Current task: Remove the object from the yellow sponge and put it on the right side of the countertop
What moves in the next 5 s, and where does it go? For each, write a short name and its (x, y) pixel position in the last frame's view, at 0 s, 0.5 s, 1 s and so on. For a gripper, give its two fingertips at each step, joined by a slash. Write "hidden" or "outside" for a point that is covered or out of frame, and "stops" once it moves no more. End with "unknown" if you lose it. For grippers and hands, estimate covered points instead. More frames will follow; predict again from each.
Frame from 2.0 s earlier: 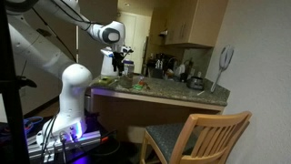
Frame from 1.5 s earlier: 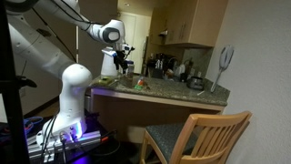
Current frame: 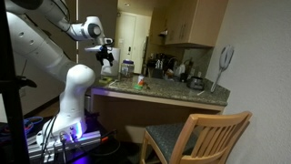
gripper: (112, 65)/(103, 65) (108, 66)/(100, 64) (107, 67)/(99, 65) (103, 67)/(95, 64) (114, 54)/(107, 53) (115, 36)/(107, 35) (110, 60)/(102, 57) (108, 67)/(101, 64) (107, 68)/(100, 66) (107, 68)/(99, 66) (103, 84)/(96, 81)

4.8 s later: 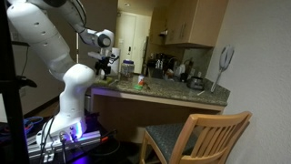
small dark object: (105, 79) (105, 79) (105, 79) (105, 79) (105, 79) (106, 76) (107, 71) (108, 66) (118, 61) (129, 57) (136, 58)
gripper: (105, 78)/(98, 75) (103, 83)/(95, 79) (105, 81)/(98, 78) (106, 81)/(99, 77) (107, 80)/(101, 76) (106, 80)/(103, 78) (104, 80)/(103, 79) (108, 64)/(107, 64) (108, 54)/(107, 53) (129, 52)/(128, 52) (136, 53)/(135, 53)

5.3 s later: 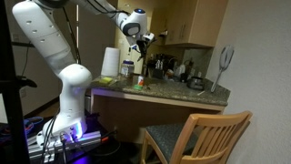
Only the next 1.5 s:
small dark object: (139, 59) (146, 72) (150, 79) (155, 86)
gripper: (143, 57)/(143, 56) (156, 70)/(156, 69) (156, 78)/(156, 77) (158, 85)/(159, 84)

